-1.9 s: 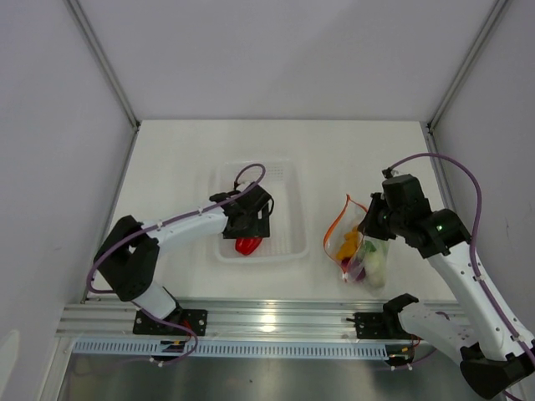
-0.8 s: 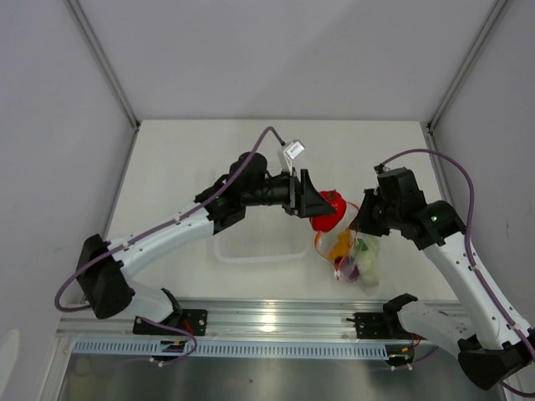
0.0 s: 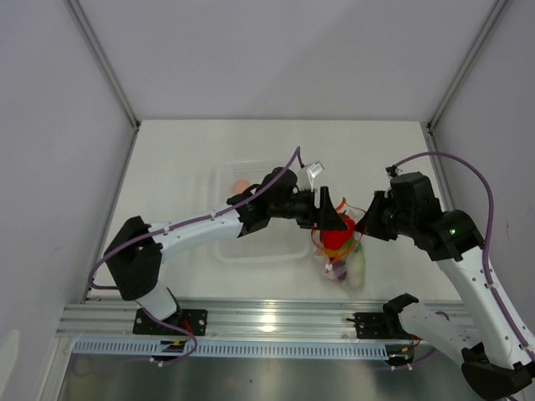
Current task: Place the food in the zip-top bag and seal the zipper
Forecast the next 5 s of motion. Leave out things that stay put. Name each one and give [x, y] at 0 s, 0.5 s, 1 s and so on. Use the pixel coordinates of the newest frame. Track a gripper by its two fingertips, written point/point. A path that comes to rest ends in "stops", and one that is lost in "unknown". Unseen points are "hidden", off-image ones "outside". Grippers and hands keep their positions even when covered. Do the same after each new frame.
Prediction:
red tomato: [337, 231] [336, 241] [336, 247] [338, 251] [337, 249] [337, 247] stops
pinkish egg: [241, 187] [241, 187] hidden hidden hidden [241, 187] [248, 193] [253, 200] stops
purple onion: [336, 269] [335, 268] [337, 271] [342, 274] [345, 271] [348, 268] stops
white radish with green leaves: [355, 263] [353, 263] [358, 265] [364, 267] [364, 261] [365, 256] stops
yellow-orange food piece: [336, 249] [338, 242] [342, 238] [344, 234] [344, 231] [343, 229] stops
robot's left gripper: [332, 227]/[346, 228] [319, 226]/[343, 233] [300, 208]/[322, 218] [254, 188]/[282, 186] [239, 170]/[266, 181] [245, 164]/[265, 179] [242, 181]/[261, 192] [239, 184]/[259, 192] [244, 196]/[266, 203] [240, 193]/[261, 199] [244, 198]/[262, 204]
robot's right gripper: [356, 227]/[356, 227] [356, 225]/[356, 225] [361, 226]/[361, 226] [362, 225]/[362, 225] [360, 225]/[360, 225] [356, 219]/[356, 219] stops

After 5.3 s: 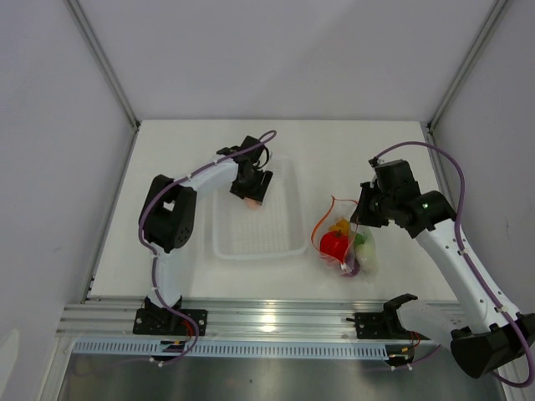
red tomato: [334, 246] [334, 246] [334, 247] [334, 248] [335, 248] [334, 246] [332, 248] [333, 251] [338, 253] [340, 263] [352, 260]
pinkish egg: [252, 201] [258, 201] [284, 201] [309, 201] hidden hidden [343, 227] [342, 229] [344, 227] hidden hidden
purple onion: [349, 266] [349, 266] [349, 267] [349, 267] [349, 267] [341, 264] [340, 266] [339, 268] [332, 263] [325, 263] [347, 266]
white radish with green leaves: [364, 253] [365, 253] [365, 254] [365, 255] [365, 255] [359, 257] [358, 258] [359, 261] [358, 260] [350, 253] [354, 240]
yellow-orange food piece: [340, 227] [340, 227] [340, 228] [339, 228] [340, 231] hidden [336, 231] [338, 229] [345, 224] [327, 243] [341, 238]
robot's left gripper: [245, 199]/[261, 204] [244, 200]/[257, 204] [252, 185]/[266, 190] [307, 201]/[317, 210] [339, 217]/[349, 226] [335, 215]/[355, 231] [311, 204]/[334, 220] [314, 221]/[322, 224] [344, 220]/[344, 220] [346, 236]/[346, 236] [344, 229]/[344, 229]
robot's right gripper: [352, 219]/[352, 219] [352, 219]/[352, 219] [352, 219]/[352, 219] [350, 222]/[350, 222] [351, 222]/[351, 222] [353, 221]/[353, 221] [354, 223]/[354, 223] [356, 225]/[356, 225] [357, 226]/[357, 226] [353, 237]/[353, 237] [357, 215]/[357, 215]

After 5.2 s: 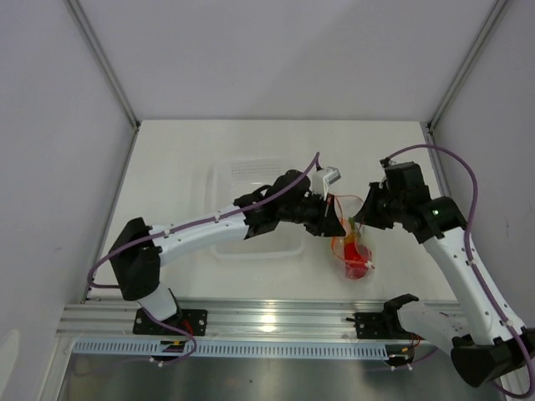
red tomato: [356, 259] [357, 258] [357, 250] [357, 246] [357, 245] [358, 246] [359, 247] [370, 249] [361, 251] [356, 240] [356, 231]
clear zip-top bag with orange zipper: [351, 239] [351, 237] [351, 228] [351, 223] [352, 222] [353, 222] [356, 224] [361, 238] [355, 242] [352, 246] [356, 239]
purple onion: [354, 267] [350, 263] [343, 255] [340, 250] [341, 249] [341, 249] [346, 253] [365, 269] [353, 273] [337, 268] [347, 266]
white radish with green leaves: [355, 236] [355, 235] [348, 229] [341, 227] [341, 228] [340, 228] [342, 232] [361, 263] [370, 269] [359, 273] [369, 263]
yellow-orange food piece: [345, 236] [338, 244] [338, 234] [339, 228] [340, 228] [341, 227] [341, 229] [346, 243] [339, 247] stops
robot's left gripper: [345, 233]/[345, 233] [350, 226]/[350, 226] [348, 207]/[348, 207] [350, 206]/[350, 206] [353, 205]/[353, 205] [354, 206]/[354, 206] [351, 209]/[352, 209] [340, 221]/[347, 219] [337, 194]/[345, 203] [344, 204]/[352, 213] [325, 209]/[334, 224]
robot's right gripper: [356, 218]/[356, 218] [349, 209]/[369, 213] [356, 216]/[381, 221] [360, 241]/[381, 245] [363, 251]/[377, 256] [367, 244]/[376, 248] [373, 244]/[374, 244] [368, 228]/[369, 228] [357, 239]/[357, 238] [364, 232]/[365, 231] [363, 220]/[364, 220]

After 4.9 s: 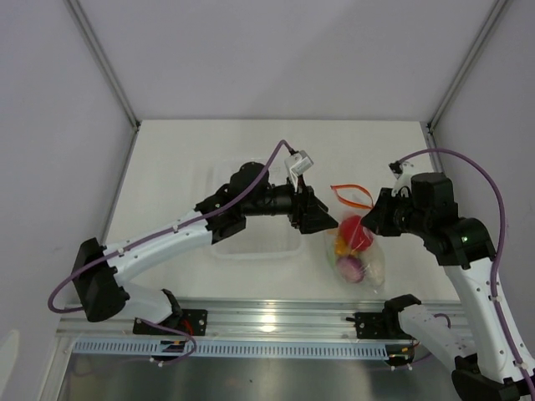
red tomato: [356, 232] [357, 229] [361, 227] [367, 227] [364, 228] [364, 236] [353, 241] stops
purple onion: [350, 268] [335, 258] [336, 248] [333, 243] [330, 240] [328, 242] [323, 240] stops
white radish with green leaves: [373, 265] [355, 259] [348, 259] [352, 254] [347, 252] [342, 258] [333, 258] stops
yellow-orange food piece: [341, 245] hidden hidden hidden hidden [367, 223] [368, 228] [365, 230] stops
robot's left gripper: [329, 210]/[338, 223] [338, 223]/[352, 243] [349, 218]/[370, 241] [355, 216]/[371, 232] [357, 220]/[357, 220] [355, 231]/[355, 231] [341, 229]/[341, 229] [337, 234]/[337, 234] [335, 235]/[335, 235] [335, 231]/[335, 231] [335, 229]/[335, 229]
robot's right gripper: [363, 221]/[364, 221] [362, 216]/[363, 216] [363, 216]/[363, 216] [361, 215]/[361, 215] [354, 211]/[366, 216] [365, 211]/[383, 215] [360, 216]/[379, 214] [331, 212]/[342, 203] [327, 221]/[333, 213] [329, 232]/[335, 225] [332, 226]/[335, 222]

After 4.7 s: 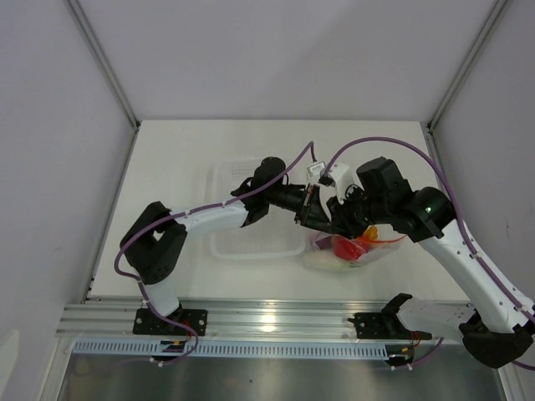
red tomato: [350, 246] [352, 244] [346, 245] [343, 246] [341, 246] [339, 249] [340, 246] [340, 244] [339, 247] stops
yellow-orange food piece: [368, 234] [368, 231] [364, 233] [361, 234] [359, 234] [359, 236] [359, 233] [358, 231] [357, 233] stops
robot's left gripper: [335, 231]/[335, 231] [335, 229]/[335, 229] [325, 230]/[323, 232] [325, 226]/[323, 231] [327, 227]/[327, 227] [318, 217]/[318, 217] [322, 220]/[318, 229] [323, 221]/[323, 228] [324, 225]/[324, 225] [313, 212]/[313, 212] [322, 221]/[315, 239]
robot's right gripper: [331, 229]/[333, 226] [334, 220]/[337, 217] [331, 221]/[331, 221] [327, 223]/[327, 223] [327, 222]/[327, 222] [332, 224]/[332, 224] [328, 221]/[328, 221] [323, 221]/[323, 221] [323, 220]/[323, 220] [330, 223]/[330, 223] [324, 217]/[324, 217]

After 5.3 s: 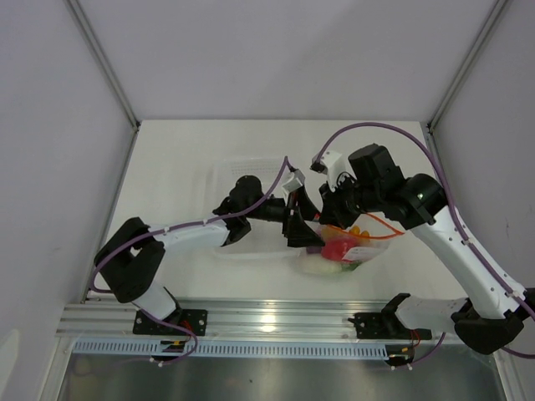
red tomato: [339, 246] [339, 243] [334, 245] [333, 250] [334, 249] [336, 249] [338, 242] [338, 231] [338, 232] [340, 222] [334, 218]
pinkish egg: hidden hidden hidden hidden hidden hidden hidden [324, 221] [325, 222] hidden [323, 210]
clear zip-top bag with orange zipper: [348, 245] [346, 243] [344, 246] [344, 247] [344, 247] [345, 247] [343, 241] [337, 230] stops
purple onion: [316, 245] [315, 242] [314, 243] [313, 245] [313, 245] [314, 246] [315, 243] [315, 237] [316, 236] [318, 243] [319, 255]
white radish with green leaves: [326, 264] [326, 263] [322, 266] [321, 267] [322, 267] [324, 267] [325, 263] [328, 255] [328, 254] [336, 253] [339, 259]
yellow-orange food piece: [355, 233] [353, 231] [355, 235] [356, 239] [355, 238] [356, 237] [348, 231] [332, 220] [332, 221] [329, 234] [329, 242]
robot's left gripper: [327, 222]/[326, 242] [329, 223]/[330, 224] [322, 219]/[322, 219] [318, 212]/[318, 230] [307, 205]/[312, 230] [325, 225]/[326, 239] [332, 226]/[332, 226] [329, 206]/[329, 206] [330, 207]/[330, 207] [330, 216]/[330, 216] [342, 234]/[342, 234]
robot's right gripper: [321, 219]/[321, 219] [320, 216]/[320, 216] [325, 218]/[325, 218] [326, 219]/[326, 219] [323, 222]/[323, 222] [322, 222]/[322, 222] [327, 213]/[359, 210] [351, 234]/[381, 246] [344, 242]/[375, 257] [352, 237]/[382, 251] [353, 226]/[382, 239]

